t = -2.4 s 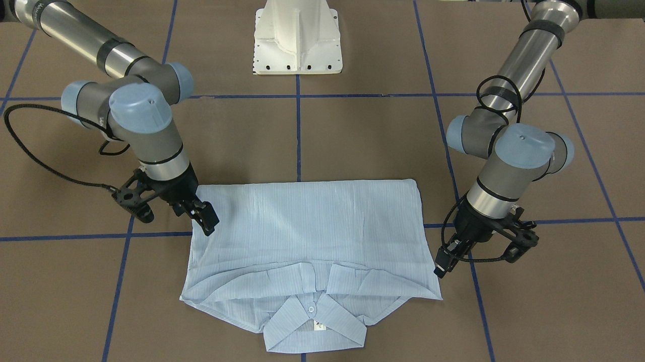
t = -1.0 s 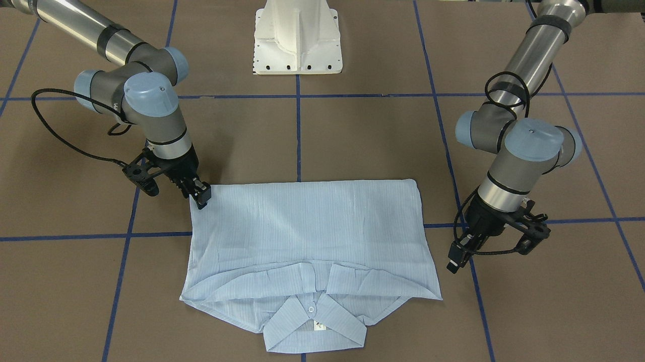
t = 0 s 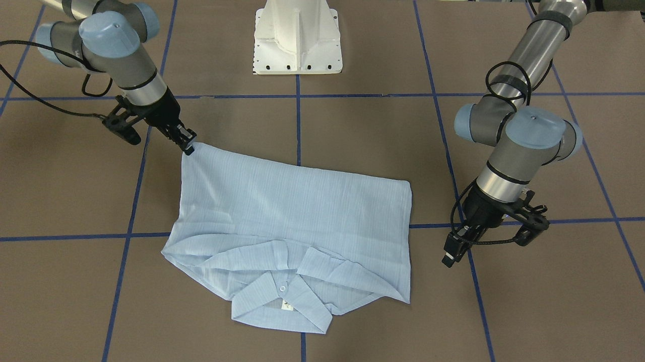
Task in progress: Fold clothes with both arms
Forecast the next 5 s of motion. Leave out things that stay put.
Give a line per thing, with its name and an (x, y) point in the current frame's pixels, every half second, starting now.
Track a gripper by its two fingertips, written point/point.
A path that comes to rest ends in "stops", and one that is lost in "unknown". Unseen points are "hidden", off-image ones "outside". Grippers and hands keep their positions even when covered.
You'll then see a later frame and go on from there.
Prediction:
light blue collared shirt: (290, 234) (268, 189) (247, 144) (236, 122) (236, 122) (239, 125) (248, 135) (257, 146) (269, 160) (287, 184) (299, 201)
robot's left gripper: (454, 261)/(446, 265) (440, 223)/(432, 225) (408, 177)/(400, 179) (370, 137)/(361, 140) (351, 128)/(339, 134) (344, 132)/(332, 139) (341, 135)/(335, 138) (345, 147)/(345, 147) (364, 218)/(364, 218) (377, 273)/(377, 273) (378, 283)/(378, 283)
robot's right gripper: (191, 154)/(191, 154) (200, 80)/(199, 80) (203, 14)/(202, 14) (215, 26)/(192, 15) (214, 90)/(189, 76) (201, 114)/(175, 101) (199, 119)/(173, 106) (199, 120)/(173, 107) (200, 120)/(174, 107) (210, 119)/(184, 107) (228, 122)/(200, 112)

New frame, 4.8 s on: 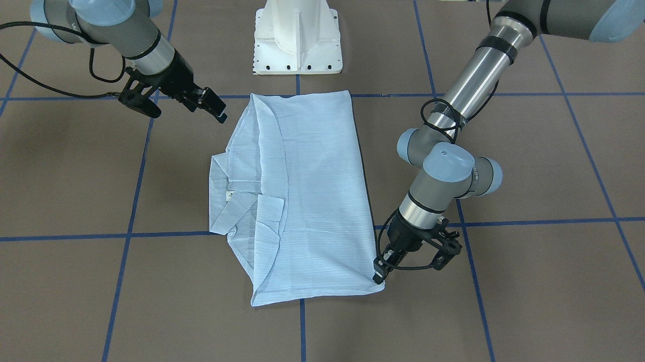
robot's left gripper: (377, 282)/(377, 282) (386, 284)/(378, 289) (418, 263)/(404, 266) (469, 246)/(453, 246) (521, 232)/(505, 230) (536, 222)/(519, 220) (537, 222)/(520, 219) (537, 221)/(520, 219) (535, 217)/(519, 215) (533, 208)/(515, 205) (532, 206)/(514, 204)
robot's right gripper: (224, 120)/(197, 110) (237, 124)/(209, 117) (253, 115)/(220, 115) (270, 101)/(237, 107) (277, 102)/(248, 113) (276, 110)/(250, 123) (274, 113)/(249, 125) (271, 117)/(245, 130) (246, 120)/(219, 133) (213, 112)/(184, 123) (227, 106)/(196, 114)

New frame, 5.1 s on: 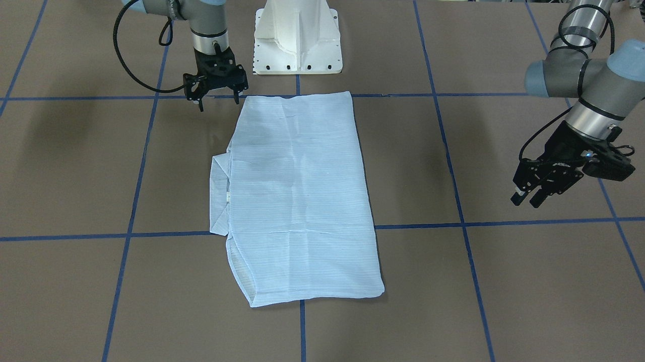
robot's left gripper: (532, 206)/(514, 204) (532, 206)/(514, 204) (531, 206)/(513, 204) (531, 206)/(512, 204) (532, 206)/(513, 204) (532, 206)/(512, 204) (531, 206)/(512, 203) (531, 206)/(511, 203) (531, 206)/(512, 204) (531, 206)/(511, 203) (509, 197)/(492, 196)
robot's right gripper: (237, 103)/(205, 109) (265, 92)/(234, 88) (269, 102)/(248, 88) (266, 106)/(251, 92) (265, 111)/(250, 95) (265, 112)/(250, 97) (265, 111)/(250, 97) (264, 111)/(251, 97) (262, 108)/(254, 101) (259, 104)/(258, 104) (259, 101)/(258, 101)

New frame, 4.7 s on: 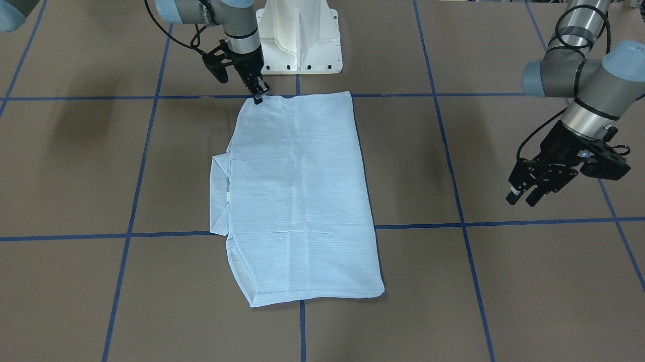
robot's left gripper: (528, 205)/(510, 203) (476, 182)/(463, 183) (403, 127)/(394, 131) (364, 96)/(356, 103) (351, 91)/(343, 98) (351, 92)/(343, 98) (351, 93)/(344, 99) (349, 94)/(343, 98) (345, 96)/(343, 97) (340, 89)/(340, 89) (341, 102)/(341, 102)

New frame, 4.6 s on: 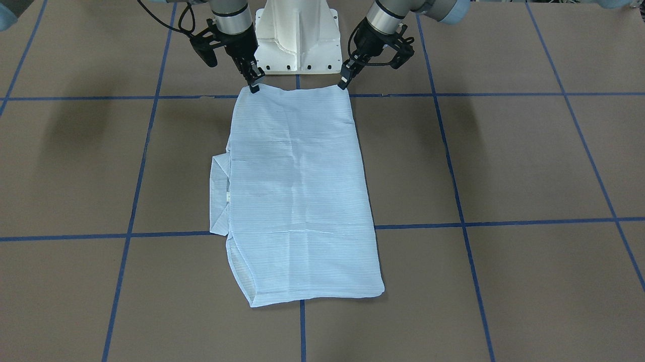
light blue collared shirt: (298, 197) (298, 211) (298, 225) (300, 237) (300, 239) (300, 241) stops
robot's left gripper: (340, 89)/(340, 89) (342, 106)/(342, 106) (363, 157)/(363, 157) (375, 221)/(375, 221) (373, 267)/(373, 267) (378, 281)/(378, 281) (380, 283)/(380, 283) (402, 286)/(388, 296) (485, 291)/(467, 295) (599, 283)/(576, 281) outside/(634, 248)
robot's right gripper: (255, 92)/(255, 92) (252, 109)/(252, 108) (258, 158)/(257, 158) (267, 229)/(266, 228) (265, 265)/(265, 265) (261, 280)/(261, 280) (270, 298)/(261, 288) (271, 311)/(250, 289) (226, 320)/(195, 296) (106, 307)/(64, 292) outside

